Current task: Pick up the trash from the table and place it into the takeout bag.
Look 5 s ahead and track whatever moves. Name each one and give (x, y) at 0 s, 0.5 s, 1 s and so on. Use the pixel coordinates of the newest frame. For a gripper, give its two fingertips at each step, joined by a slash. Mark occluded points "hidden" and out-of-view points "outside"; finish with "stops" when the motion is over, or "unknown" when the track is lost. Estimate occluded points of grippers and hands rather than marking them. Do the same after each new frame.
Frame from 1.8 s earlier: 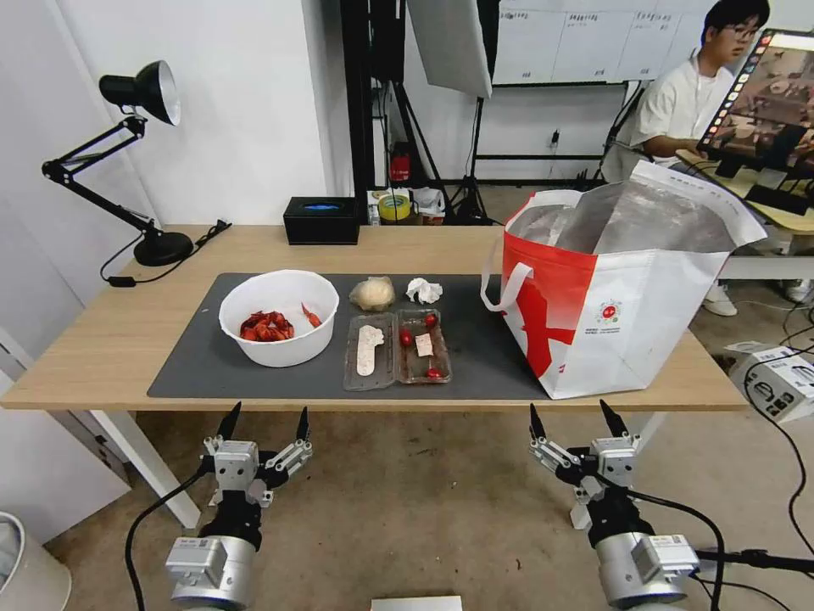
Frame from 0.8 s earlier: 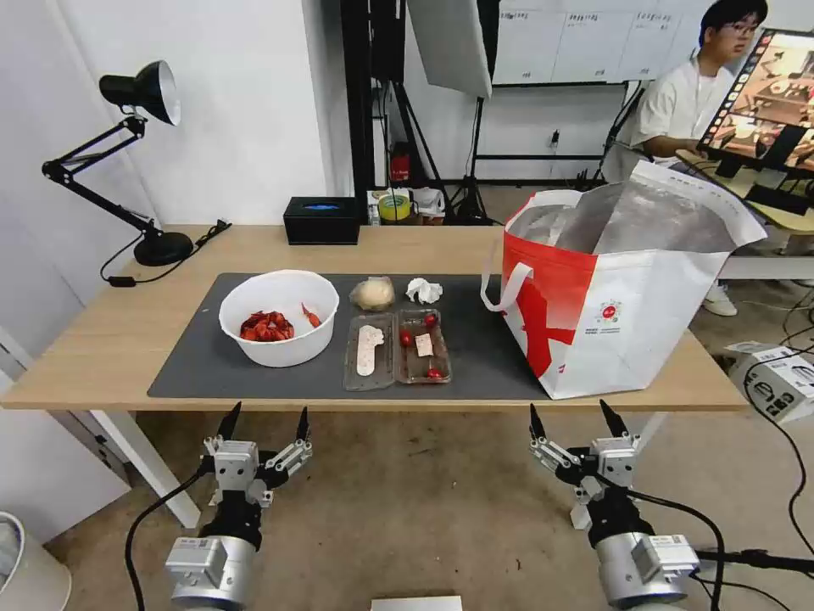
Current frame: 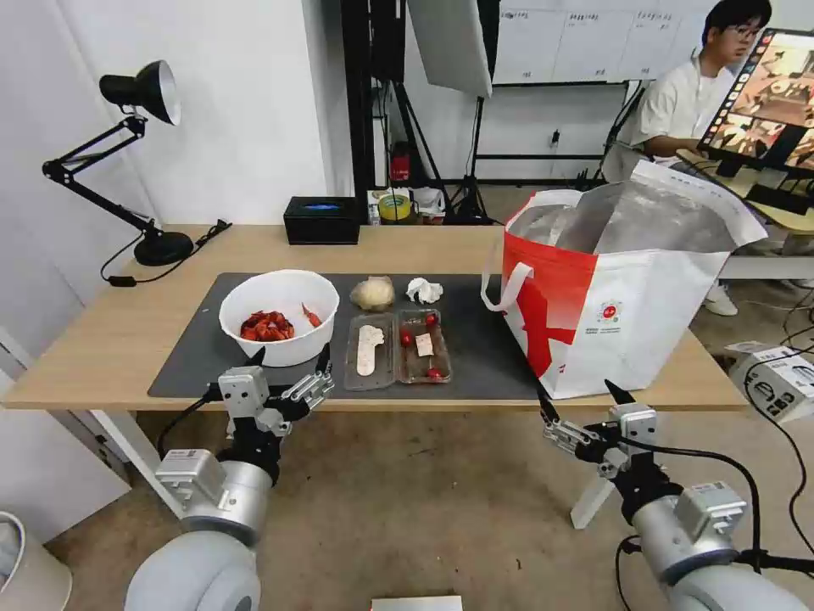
robot's left gripper: (262, 352)/(328, 346) (268, 360)/(333, 354) (286, 380)/(343, 366) (323, 394)/(366, 364) (328, 412)/(365, 374) (340, 410)/(366, 364) (357, 402)/(383, 358) (370, 400)/(397, 358) (388, 400)/(415, 359) (388, 399)/(415, 359) (384, 394)/(411, 353)
robot's right gripper: (607, 385)/(540, 395) (602, 387)/(536, 397) (595, 384)/(530, 395) (595, 383)/(531, 394) (592, 387)/(528, 397) (586, 390)/(522, 400) (587, 393)/(523, 403) (584, 398)/(521, 407) stops

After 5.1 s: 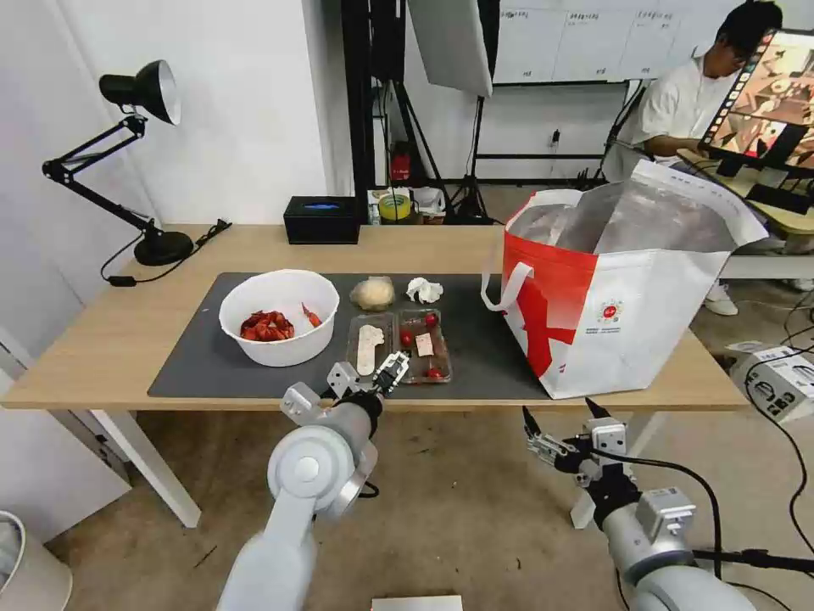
clear plastic clamshell box: (398, 349) (397, 345) (411, 341) (421, 341) stops
robot's left gripper: (384, 391)/(410, 351) (381, 388)/(406, 347) (380, 367)/(402, 325) (378, 355)/(399, 314) (387, 342)/(418, 308) (404, 312)/(438, 316) (434, 328)/(441, 332) (424, 349)/(424, 349) (427, 356)/(428, 356) stops
robot's right gripper: (588, 403)/(525, 411) (587, 404)/(524, 411) (586, 405)/(523, 412) (587, 406)/(524, 413) (594, 404)/(530, 412) (589, 394)/(527, 400) (563, 374)/(513, 370) (529, 352)/(495, 335) (489, 343)/(464, 319) (471, 333)/(442, 308) (457, 340)/(426, 315)

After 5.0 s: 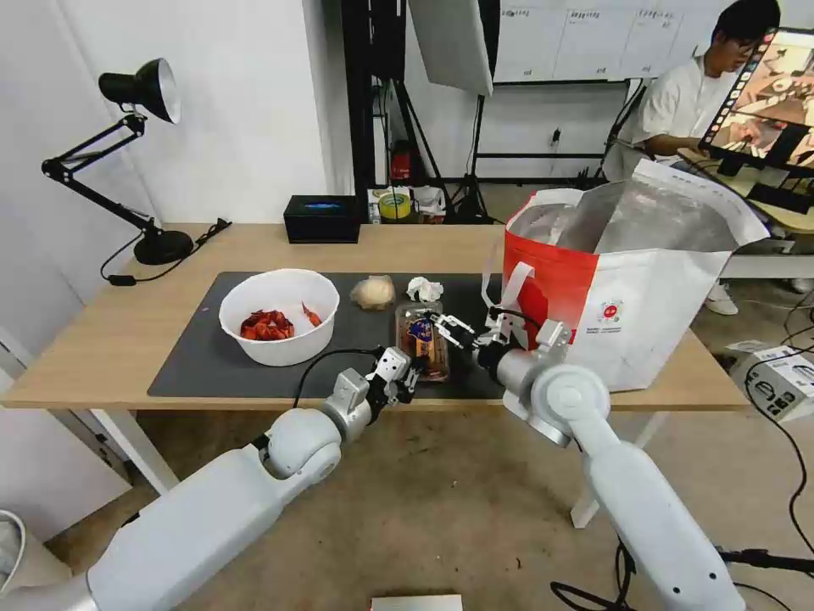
clear plastic clamshell box: (422, 342) (422, 342) (422, 342) (422, 342) (416, 343) (410, 345) (409, 344) (409, 339) (412, 326) (422, 283) (458, 201)
robot's left gripper: (427, 357)/(427, 357) (425, 358)/(425, 358) (423, 355)/(423, 355) (425, 354)/(425, 354) (423, 355)/(423, 355) (421, 353)/(421, 354) (415, 354)/(415, 354) (375, 346)/(389, 354) (333, 338)/(374, 357) (312, 348)/(362, 371) (299, 360)/(349, 380)
robot's right gripper: (457, 340)/(426, 315) (449, 337)/(416, 314) (443, 337)/(408, 317) (436, 340)/(401, 320) (423, 341)/(398, 329) (420, 336)/(416, 333) (420, 334)/(420, 334) (419, 326)/(419, 326) (420, 310)/(419, 310) (430, 258)/(430, 257) (462, 179)/(461, 178)

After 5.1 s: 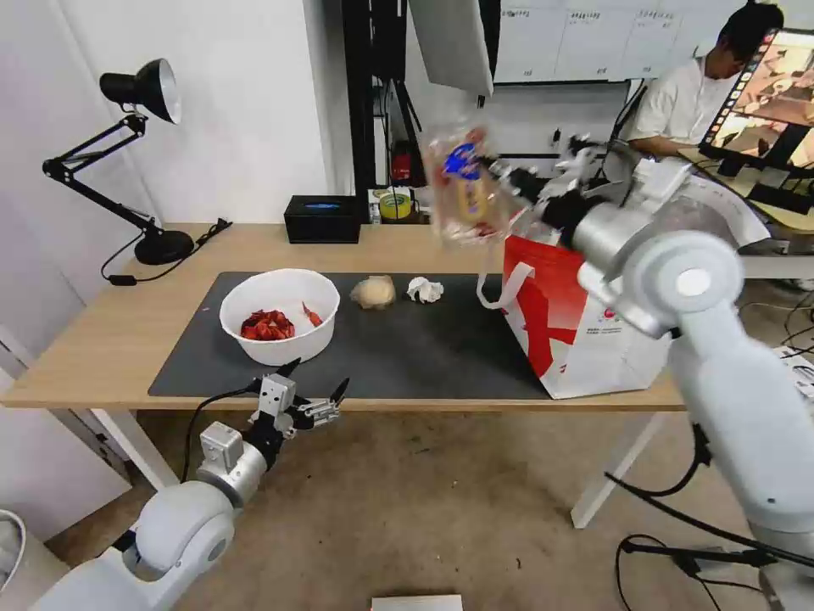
clear plastic clamshell box: (466, 185) (595, 149) (618, 204) (607, 235) (599, 256) hidden hidden hidden hidden hidden hidden
robot's left gripper: (298, 361)/(348, 381) (299, 361)/(349, 381) (315, 361)/(366, 382) (317, 363)/(368, 385) (316, 362)/(367, 383) (312, 357)/(363, 378) (292, 356)/(344, 376) (276, 363)/(329, 381) (258, 374)/(311, 389) (250, 383)/(303, 397) (249, 387)/(302, 401)
robot's right gripper: (473, 168)/(473, 168) (542, 134)/(542, 133) (646, 171)/(646, 171) (633, 203)/(632, 203) (635, 210)/(618, 201) (634, 189)/(592, 172) (541, 240)/(494, 254) (527, 320)/(478, 339) (533, 353)/(482, 367) (531, 367)/(482, 378) (532, 378)/(483, 387)

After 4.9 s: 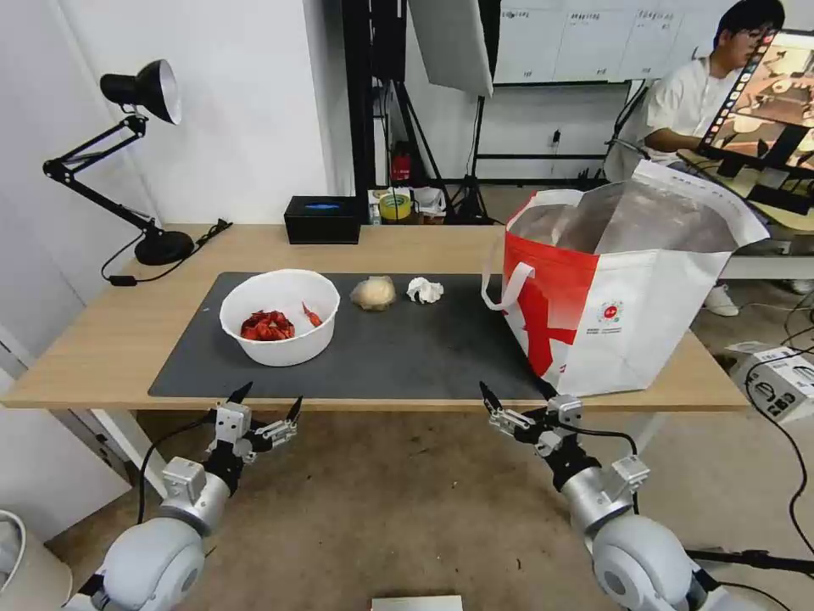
robot's right gripper: (531, 377)/(482, 386) (530, 386)/(481, 394) (499, 369)/(453, 380) (450, 333)/(406, 345) (437, 301)/(392, 306) (449, 283)/(403, 286) (454, 278)/(409, 278) (452, 272)/(408, 273) (448, 278)/(405, 281) stops

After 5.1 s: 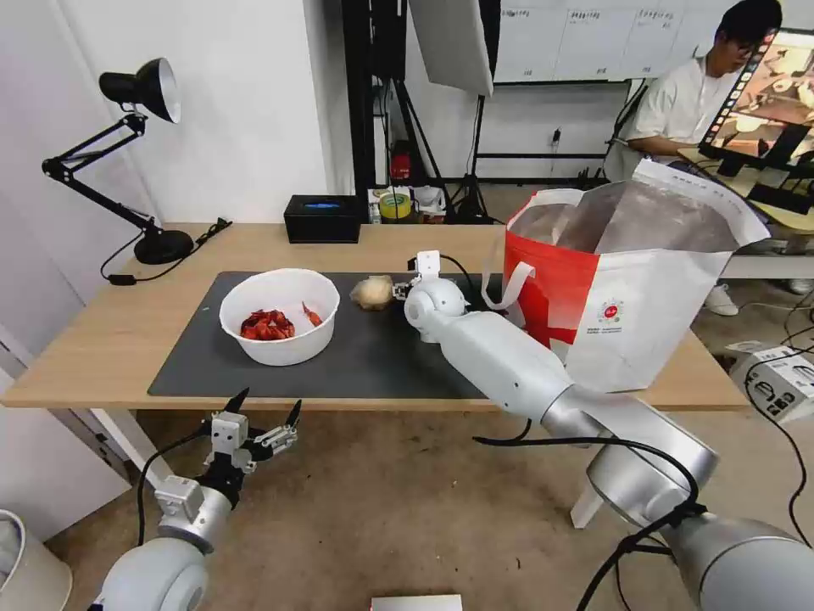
crumpled white tissue: hidden hidden hidden (416, 280) (408, 266) (429, 219) (498, 182) (559, 183) (582, 214) hidden hidden
robot's left gripper: (246, 392)/(301, 403) (249, 392)/(303, 403) (251, 392)/(306, 403) (247, 391)/(303, 403) (244, 392)/(300, 404) (247, 400)/(303, 412) (255, 402)/(311, 413) (259, 395)/(315, 407) (264, 393)/(319, 406) stops
robot's right gripper: (445, 283)/(403, 286) (441, 286)/(409, 288) (430, 287)/(421, 288) (423, 284)/(423, 284) (404, 277)/(403, 277) (421, 217)/(420, 217) (524, 161)/(523, 161) (578, 172)/(577, 172) (600, 197)/(585, 197) (627, 202)/(574, 203) (625, 197)/(560, 200)

